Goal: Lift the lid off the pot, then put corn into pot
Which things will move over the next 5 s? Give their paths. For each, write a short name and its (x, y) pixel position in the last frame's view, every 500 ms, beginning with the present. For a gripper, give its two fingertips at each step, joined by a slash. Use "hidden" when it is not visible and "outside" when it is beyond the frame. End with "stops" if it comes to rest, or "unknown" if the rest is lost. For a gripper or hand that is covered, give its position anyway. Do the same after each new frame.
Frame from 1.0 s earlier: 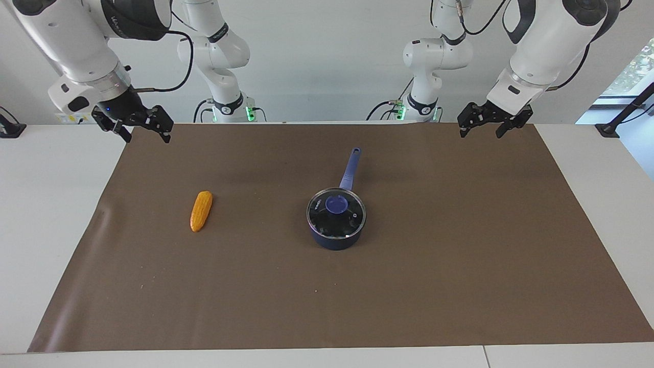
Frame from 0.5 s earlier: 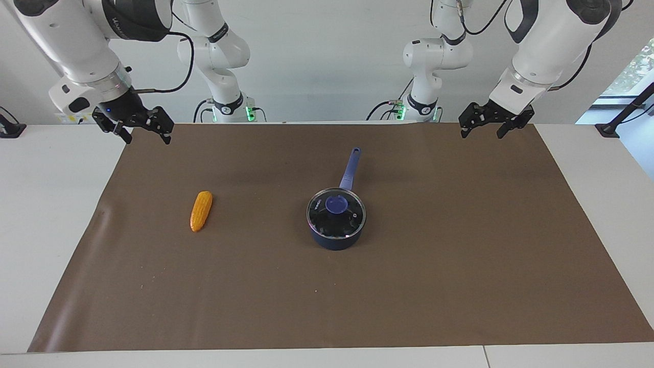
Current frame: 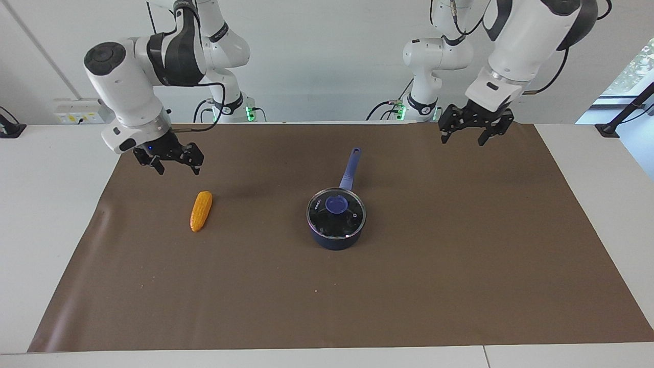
yellow corn cob: (201, 211) (201, 211) (201, 212) (200, 212) (206, 210) (214, 208) (219, 207) (220, 206) (225, 206) (235, 205) (272, 210)
glass lid with blue knob: (336, 212) (336, 212) (336, 212) (336, 212) (336, 212) (336, 212) (337, 212) (337, 213) (336, 210) (390, 194) (423, 200)
robot's left gripper: (443, 141)/(477, 143) (357, 175)/(390, 178) (325, 193)/(356, 197) (320, 199)/(351, 201) (324, 208)/(354, 209) (323, 209)/(353, 209) (324, 210)/(351, 210) (326, 211)/(348, 211) (325, 208)/(346, 208) (381, 191)/(404, 189) (488, 206)/(509, 205)
robot's right gripper: (164, 173)/(196, 174) (177, 199)/(205, 200) (186, 205)/(212, 206) (197, 209)/(208, 209) (200, 205)/(212, 204) (208, 202)/(220, 202) (215, 201)/(227, 201) (214, 201)/(227, 201) (220, 200)/(232, 199) (231, 198)/(244, 198) (317, 205)/(329, 206)

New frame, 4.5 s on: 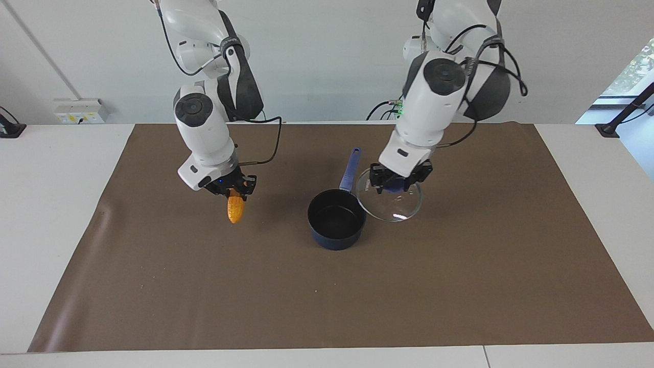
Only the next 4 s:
yellow corn cob: (235, 204) (271, 210) (308, 215) (342, 220) stops
glass lid with blue knob: (389, 194) (423, 200) (456, 205) (487, 211) stops
robot's left gripper: (380, 192)/(403, 189) (487, 206)/(509, 205) (490, 210)/(508, 208) (482, 209)/(501, 208) (480, 210)/(500, 210) (481, 209)/(510, 210) (477, 195)/(509, 196) (479, 145)/(514, 146) (469, 142)/(503, 142)
robot's right gripper: (231, 198)/(243, 198) (316, 205)/(328, 206) (326, 209)/(339, 211) (298, 213)/(328, 217) (190, 181)/(226, 185) (166, 163)/(201, 166) (136, 153)/(170, 155) stops

